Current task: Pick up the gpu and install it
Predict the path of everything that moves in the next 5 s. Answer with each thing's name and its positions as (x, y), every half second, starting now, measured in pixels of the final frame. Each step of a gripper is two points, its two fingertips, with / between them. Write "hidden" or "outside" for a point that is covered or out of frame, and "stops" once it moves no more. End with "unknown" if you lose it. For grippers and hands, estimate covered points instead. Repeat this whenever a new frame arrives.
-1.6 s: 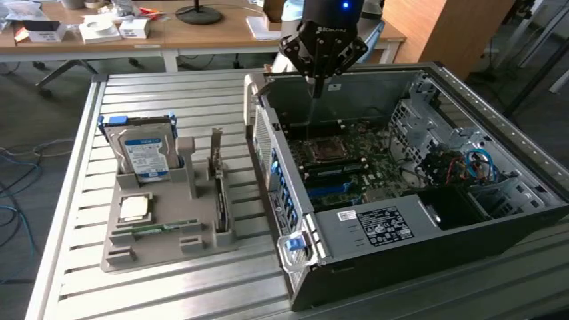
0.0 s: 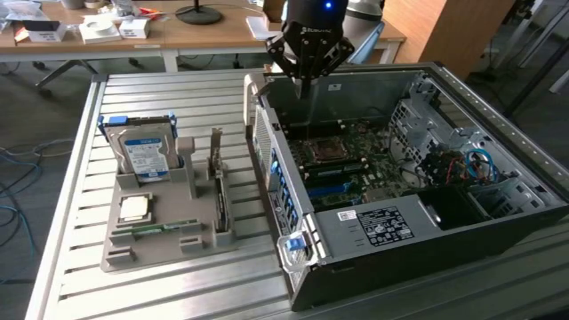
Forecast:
gripper: (302, 95)/(301, 95) (295, 96)/(295, 96) (288, 97)/(287, 97) (281, 98)/(280, 98) (273, 99)/(272, 99) (263, 100)/(262, 100) (252, 101)/(251, 101) (241, 102)/(241, 102) (231, 104)/(231, 104) (221, 105)/(221, 105) (217, 106)/(217, 106)

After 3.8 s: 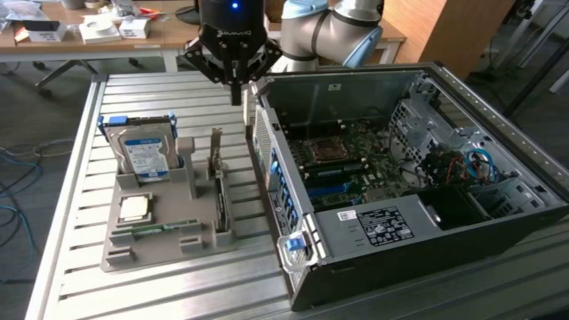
gripper: (235, 103)/(235, 103) (225, 105)/(224, 105) (217, 106)/(217, 106) (217, 106)/(217, 106) (217, 107)/(217, 107) (218, 112)/(218, 112) (218, 118)/(218, 118) (218, 123)/(217, 123) (217, 127)/(216, 127) stops

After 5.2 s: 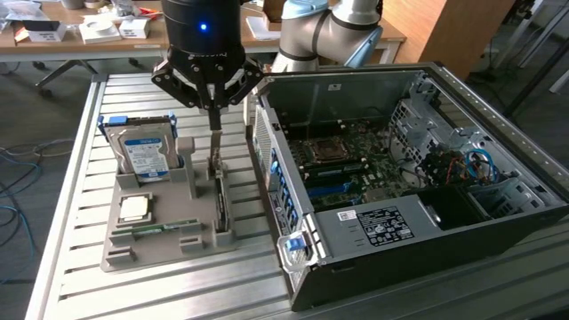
gripper: (217, 128)/(216, 128) (217, 128)/(216, 128) (223, 127)/(209, 128) (228, 126)/(204, 128) (228, 128)/(205, 130) (228, 133)/(205, 134) (228, 136)/(206, 138) (229, 140)/(206, 142) (229, 143)/(207, 146) stops

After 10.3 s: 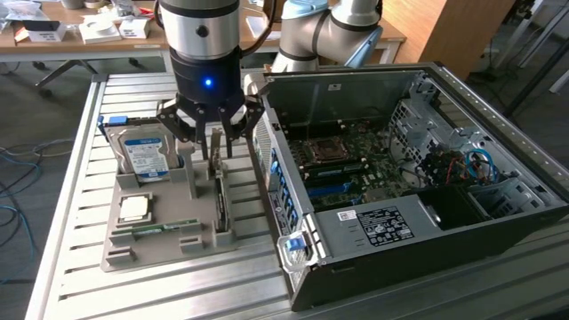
gripper: (230, 155)/(208, 157) (230, 155)/(208, 157) (230, 156)/(209, 158) (230, 156)/(209, 158) (230, 158)/(209, 160) (230, 162)/(209, 164) (230, 165)/(210, 167) (231, 169)/(210, 171) (231, 172)/(211, 174) (231, 176)/(211, 178) (231, 179)/(212, 181)

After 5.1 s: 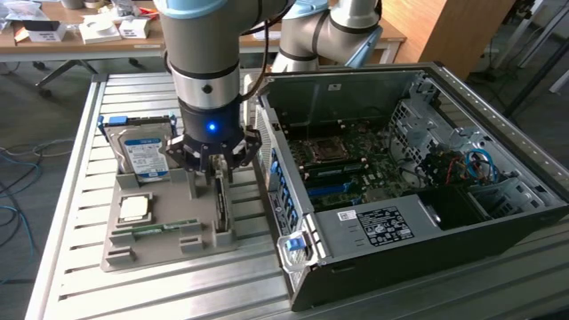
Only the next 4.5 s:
gripper: (231, 180)/(212, 182) (231, 182)/(212, 184) (231, 182)/(212, 184) (233, 183)/(214, 185) (233, 185)/(214, 188) (233, 188)/(214, 190) (233, 190)/(215, 192) stops

